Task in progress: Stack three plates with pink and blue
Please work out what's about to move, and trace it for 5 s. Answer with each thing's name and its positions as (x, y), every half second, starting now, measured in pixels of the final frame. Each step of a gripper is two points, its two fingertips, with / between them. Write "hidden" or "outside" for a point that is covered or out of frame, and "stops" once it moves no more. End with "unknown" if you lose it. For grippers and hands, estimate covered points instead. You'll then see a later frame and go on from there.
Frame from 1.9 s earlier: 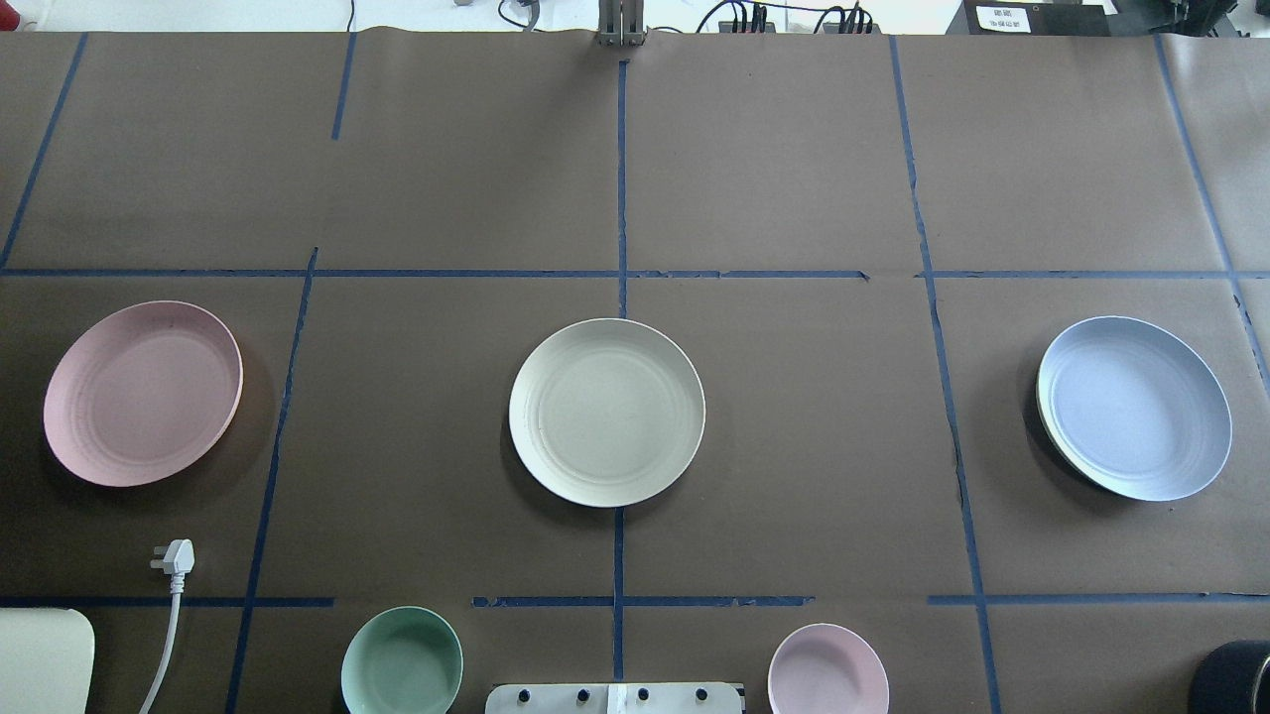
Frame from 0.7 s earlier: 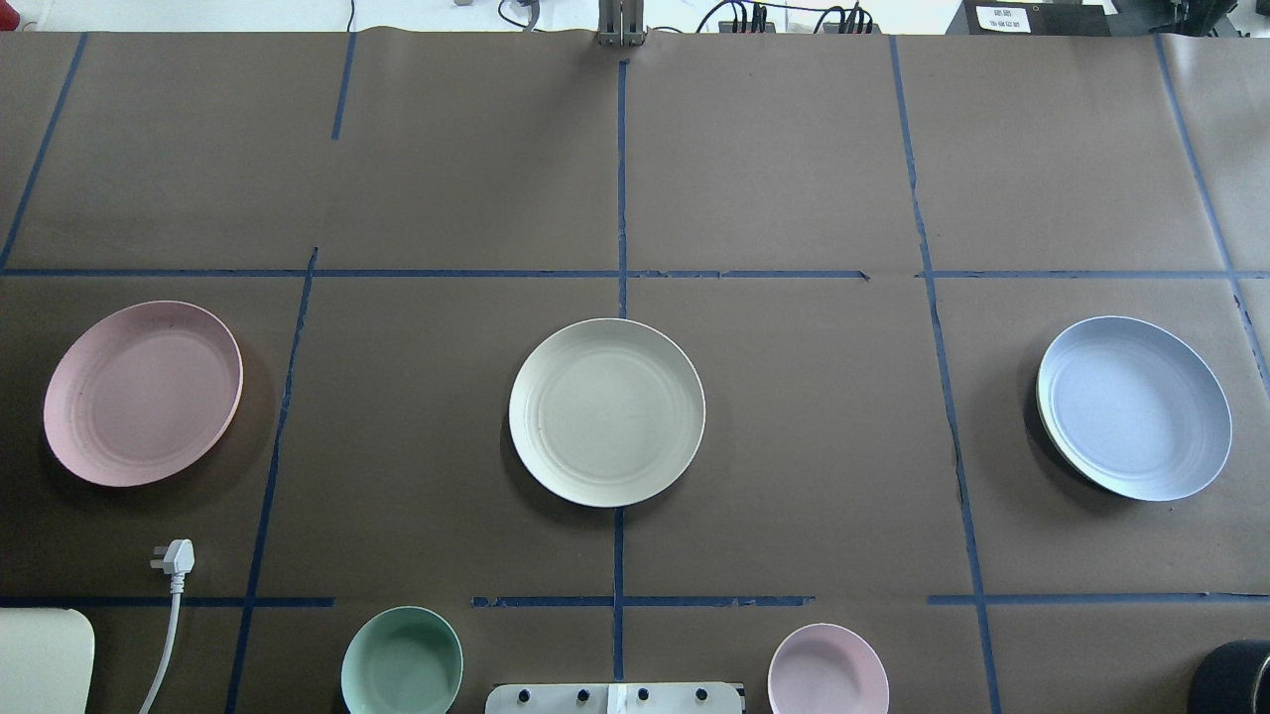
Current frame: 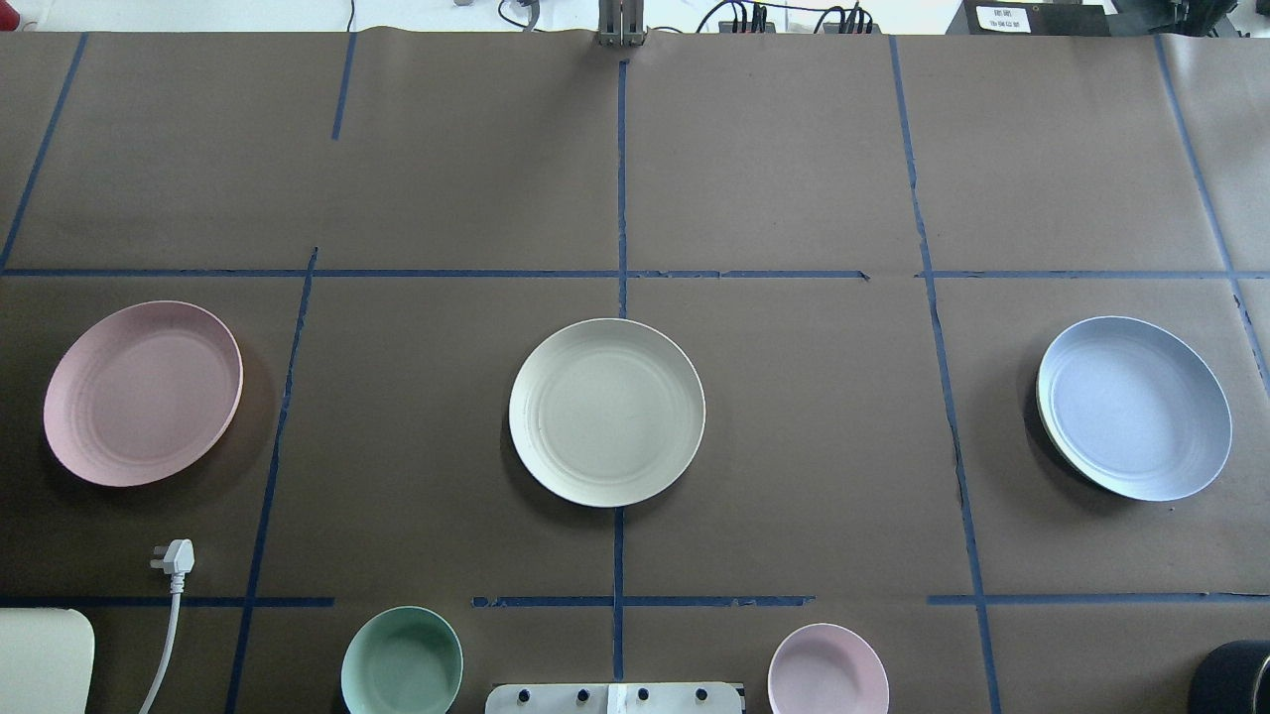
pink plate: (143, 393) (143, 393) (143, 393) (143, 393) (143, 393) (144, 393) (147, 395) (150, 383) (159, 342) (298, 330) (438, 317)
robot's left gripper: outside outside outside/(41, 354) (12, 391)/(78, 380) (22, 401)/(88, 391) (36, 404)/(87, 397) (63, 405)/(73, 404) (59, 395)/(62, 395) (43, 350)/(46, 349) (159, 290)/(162, 289) (336, 329)/(339, 327)

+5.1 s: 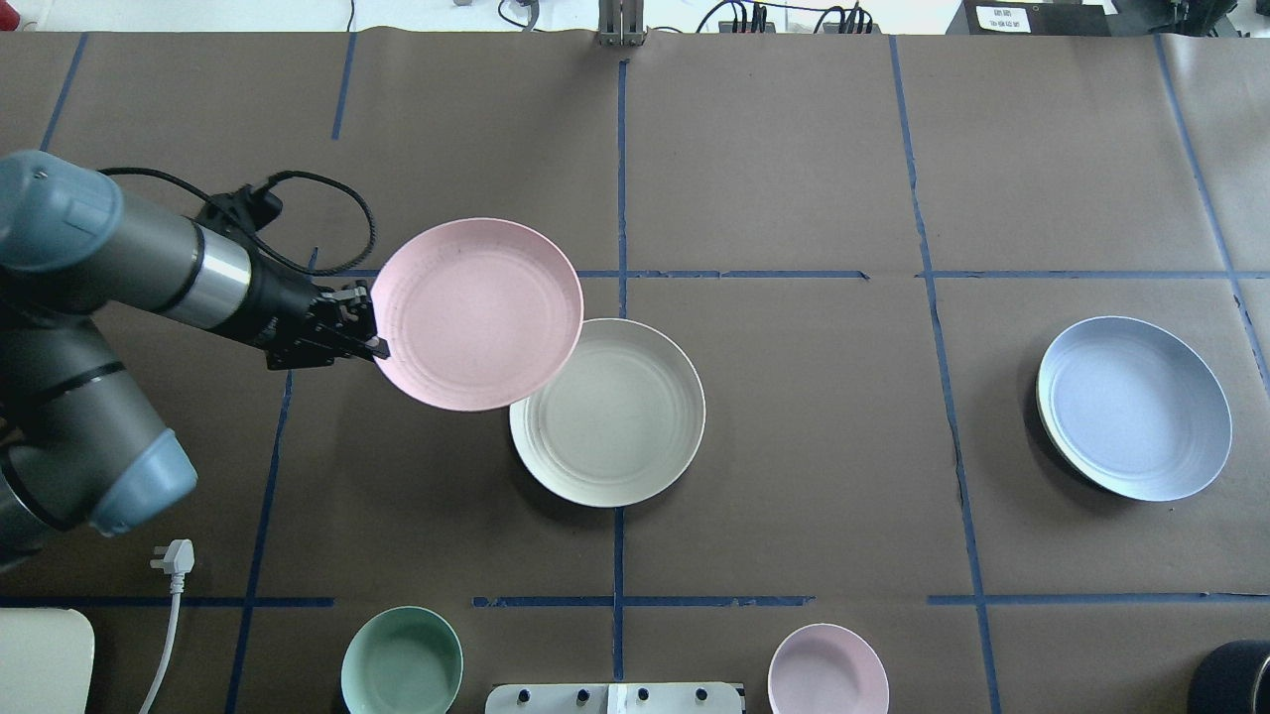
pink plate: (478, 313) (531, 351) (583, 389) (609, 409) stops
blue plate: (1135, 407) (1135, 407) (1135, 407) (1135, 407) (1135, 407) (1135, 407) (1135, 407) (1135, 407) (1132, 404) (1123, 396) (1066, 350)
robot's left gripper: (383, 354)/(387, 352) (501, 444)/(504, 442) (511, 453)/(517, 450) (478, 457)/(538, 423) (432, 418)/(500, 376) (390, 405)/(467, 366) (341, 393)/(421, 354) (266, 388)/(348, 357) (200, 368)/(285, 340) (121, 342)/(209, 319) (0, 299)/(93, 293)
robot's right gripper: outside outside outside outside outside (1246, 338)/outside (1196, 375)/(1262, 385) (1186, 389)/(1249, 399) (1184, 399)/(1233, 407) (1199, 404)/(1206, 405) (1183, 393)/(1188, 393)

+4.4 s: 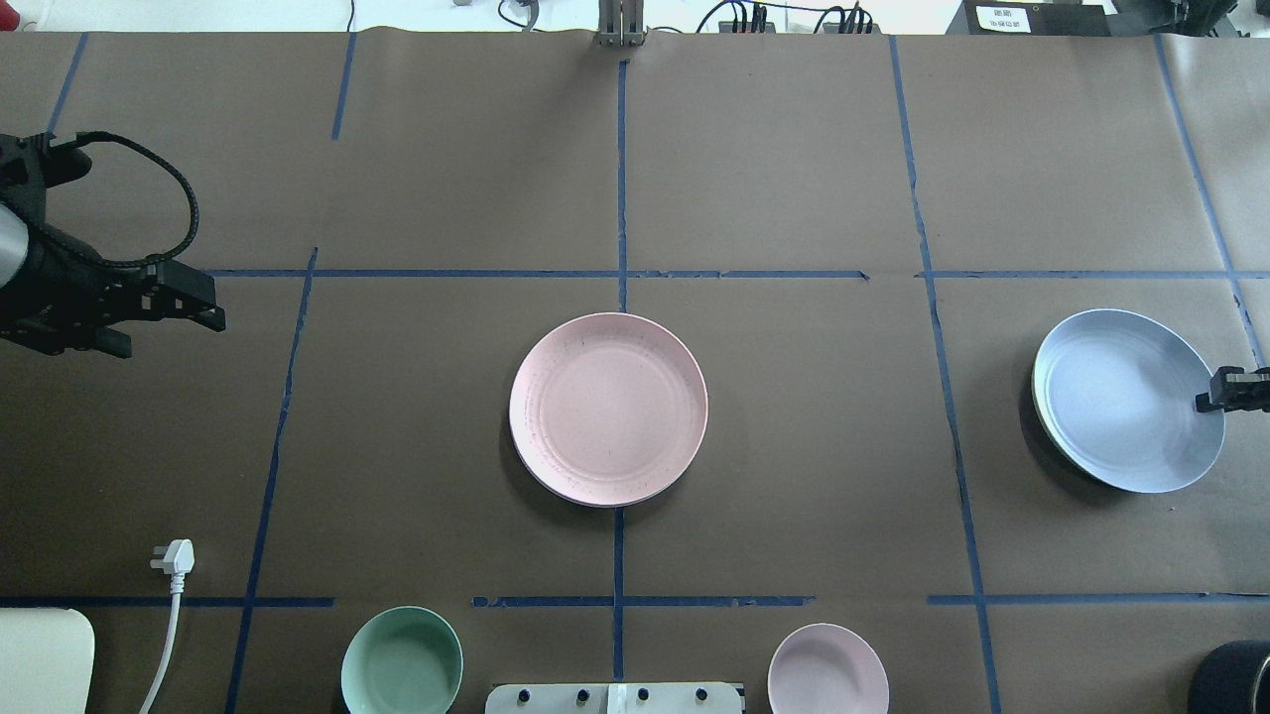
blue plate: (1129, 401) (1072, 355) (1015, 309) (902, 285) (731, 284) (617, 333) (602, 385) (603, 409) stops
robot's left gripper: (130, 345)/(217, 321) (13, 303)/(106, 295) outside outside outside outside outside outside outside outside outside
robot's right gripper: (1199, 404)/(1207, 406) (1186, 394)/(1191, 395) (1129, 349)/(1132, 350) (1002, 258)/(1005, 260) (824, 260)/(827, 262) (712, 344)/(716, 345) (694, 392)/(698, 393) (692, 402)/(701, 404) (678, 389)/(737, 401) (774, 306)/(853, 317) (981, 219)/(1063, 211)

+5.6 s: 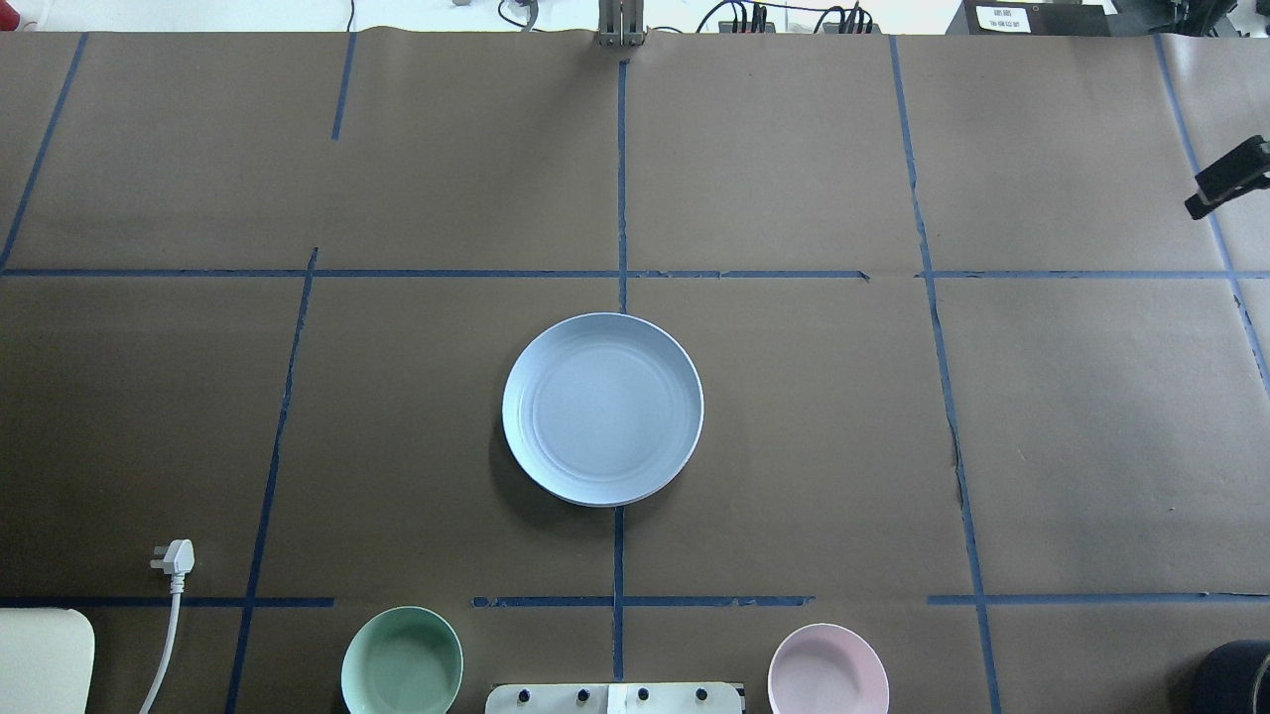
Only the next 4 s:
robot's right gripper: (1195, 214)/outside outside outside outside outside outside stops

